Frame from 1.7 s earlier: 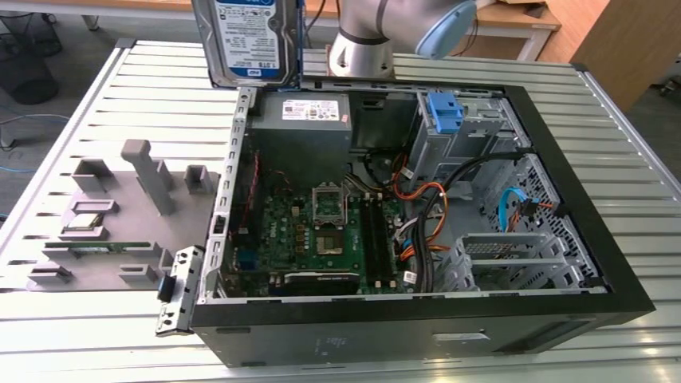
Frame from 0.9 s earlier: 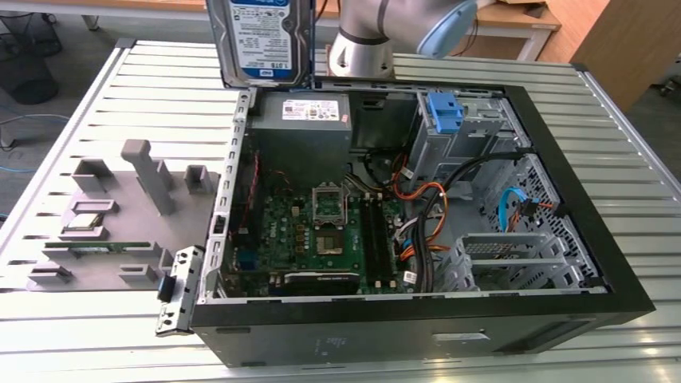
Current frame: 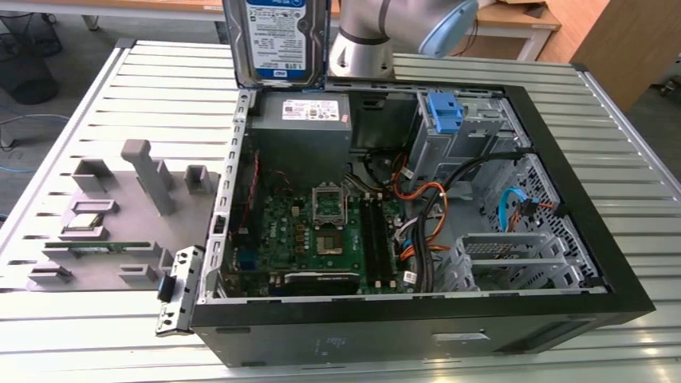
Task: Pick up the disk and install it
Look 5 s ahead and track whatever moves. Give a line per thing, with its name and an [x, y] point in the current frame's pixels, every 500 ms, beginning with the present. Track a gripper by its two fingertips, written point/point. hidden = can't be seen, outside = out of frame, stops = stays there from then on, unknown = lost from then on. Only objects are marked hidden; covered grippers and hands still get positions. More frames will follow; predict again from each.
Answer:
hard disk in blue caddy: [276, 24] [279, 25] [283, 25] [286, 25] [290, 25] [293, 26] [297, 26] [299, 26] stops

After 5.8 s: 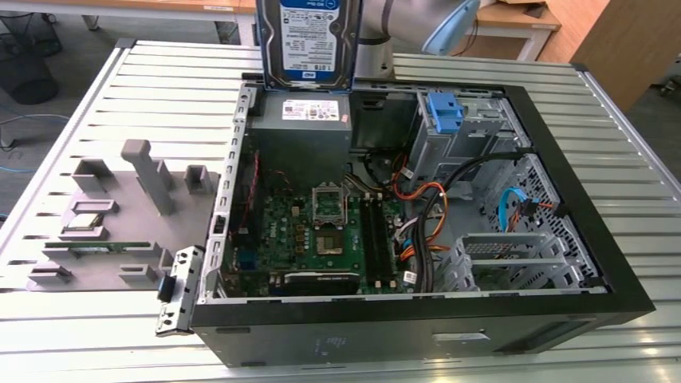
hard disk in blue caddy: [309, 27] [311, 27] [314, 27] [315, 27] [317, 27] [318, 27] [320, 27] [322, 27] stops

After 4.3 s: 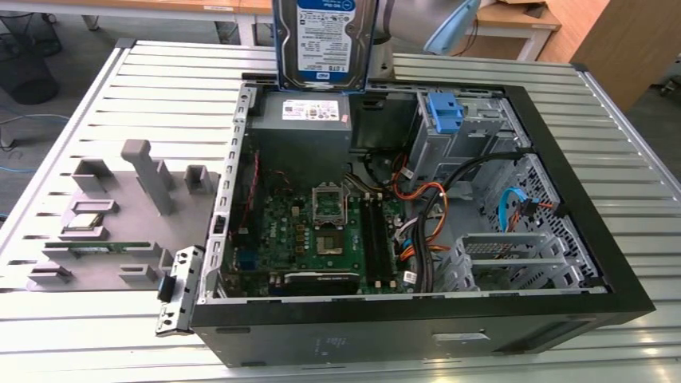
hard disk in blue caddy: [325, 28] [326, 28] [328, 28] [332, 28] [337, 28] [342, 28] [344, 29] stops
gripper: outside outside outside outside outside outside outside stops

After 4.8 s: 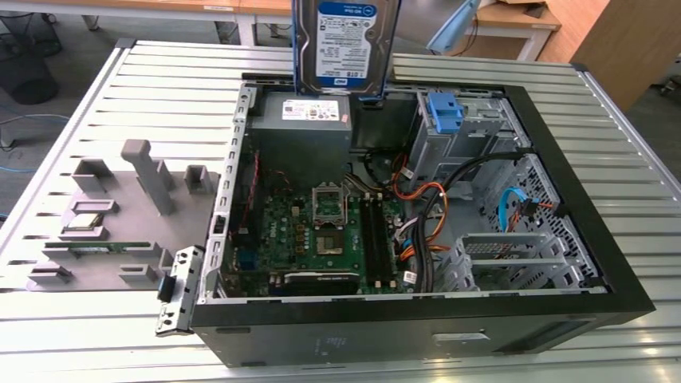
gripper: outside outside/[347, 2] outside/[348, 4] outside/[348, 5] outside/[348, 5] outside/[348, 7] outside/[349, 9] outside/[349, 11] outside/[349, 11] outside/[350, 11] outside/[355, 11]

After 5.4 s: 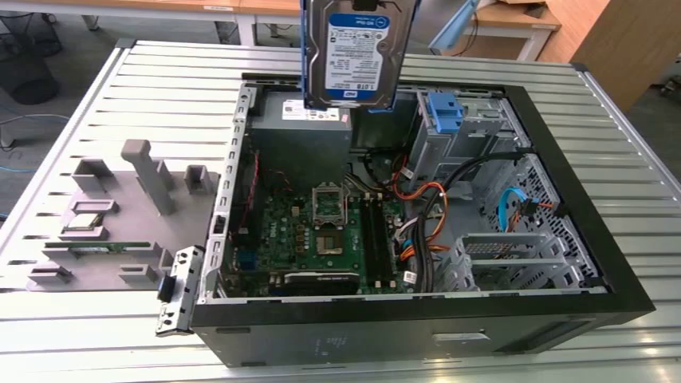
hard disk in blue caddy: [356, 43] [360, 43] [361, 44] [361, 44] [361, 46] [362, 49] [362, 52] [363, 54] [363, 56] stops
gripper: outside/[359, 11] outside/[363, 11] outside/[364, 11] outside/[364, 12] [363, 1]/[365, 14] [363, 3]/[365, 17] [364, 6]/[366, 19] [364, 8]/[366, 22] [365, 10]/[367, 24] stops

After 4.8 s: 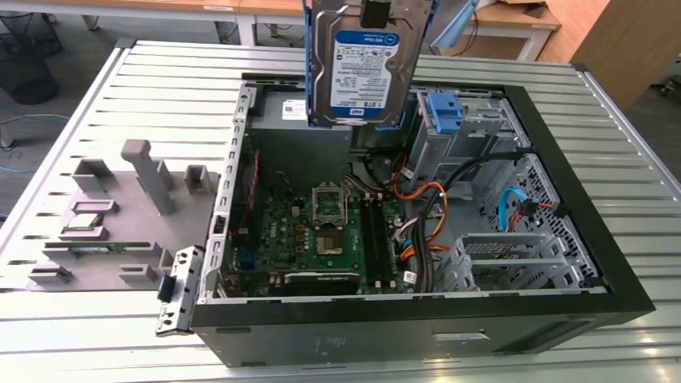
hard disk in blue caddy: [364, 60] [365, 61] [365, 63] [365, 65] [366, 68] [367, 71] [368, 75] [368, 78] [369, 82] [369, 86] [371, 93]
gripper: [365, 13]/[368, 28] [366, 15]/[368, 29] [366, 17]/[369, 31] [367, 19]/[369, 34] [367, 21]/[370, 36] [368, 24]/[370, 40] [369, 28]/[371, 43] [369, 31]/[372, 47] [370, 34]/[373, 51] [371, 39]/[374, 56] [372, 45]/[375, 63]

